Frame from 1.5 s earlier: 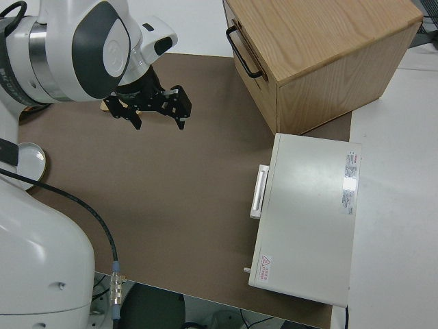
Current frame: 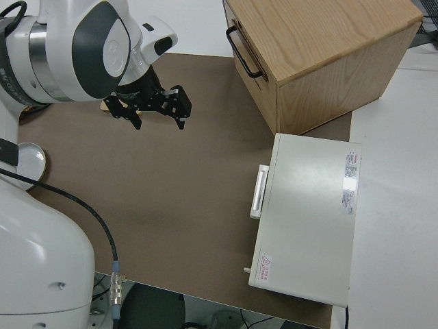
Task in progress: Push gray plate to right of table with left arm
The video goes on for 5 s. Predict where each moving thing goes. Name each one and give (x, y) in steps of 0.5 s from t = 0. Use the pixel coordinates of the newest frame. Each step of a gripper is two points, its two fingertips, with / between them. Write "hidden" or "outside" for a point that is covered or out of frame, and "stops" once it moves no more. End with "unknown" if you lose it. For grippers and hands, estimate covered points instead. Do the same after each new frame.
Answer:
gray plate: (24, 167) (24, 167) (24, 167) (24, 167) (24, 167) (25, 168) (26, 168) (28, 169) (42, 171) (56, 172) (70, 174)
left gripper: outside (10, 163)/(1, 169) (9, 164)/(2, 169) (7, 165)/(3, 169) (7, 166)/(4, 168) (7, 167)/(6, 168) (9, 167)/(8, 169) (11, 168)/(9, 169) (25, 169)/(23, 171) (39, 171)/(38, 173) (53, 173)/(51, 175)

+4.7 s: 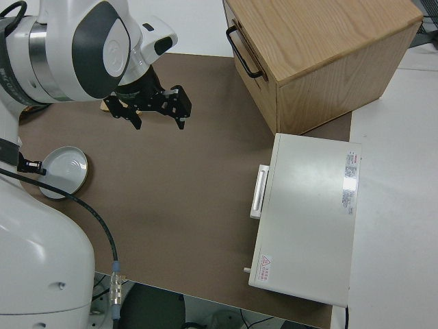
gray plate: (63, 173) (76, 175) (90, 176) (106, 179) (127, 183) (146, 186) (156, 188) stops
left gripper: (46, 171)/(45, 173) (59, 174)/(57, 176) (72, 176)/(70, 178) (87, 179)/(85, 181) (107, 181)/(106, 184) (125, 184)/(124, 187) (136, 186)/(134, 188) (139, 187)/(136, 189) (143, 187)/(132, 191) (148, 187)/(129, 192) (120, 178)/(98, 181)

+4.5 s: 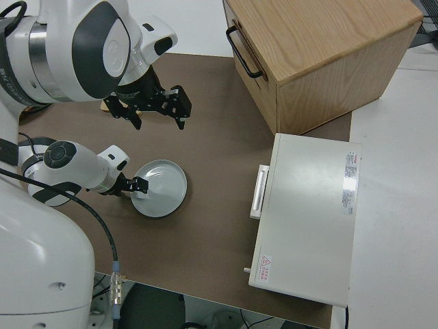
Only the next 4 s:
left gripper: (148, 187)/(129, 192) (118, 178)/(96, 180) (88, 168)/(62, 169) (68, 162)/(40, 161) outside outside outside outside outside

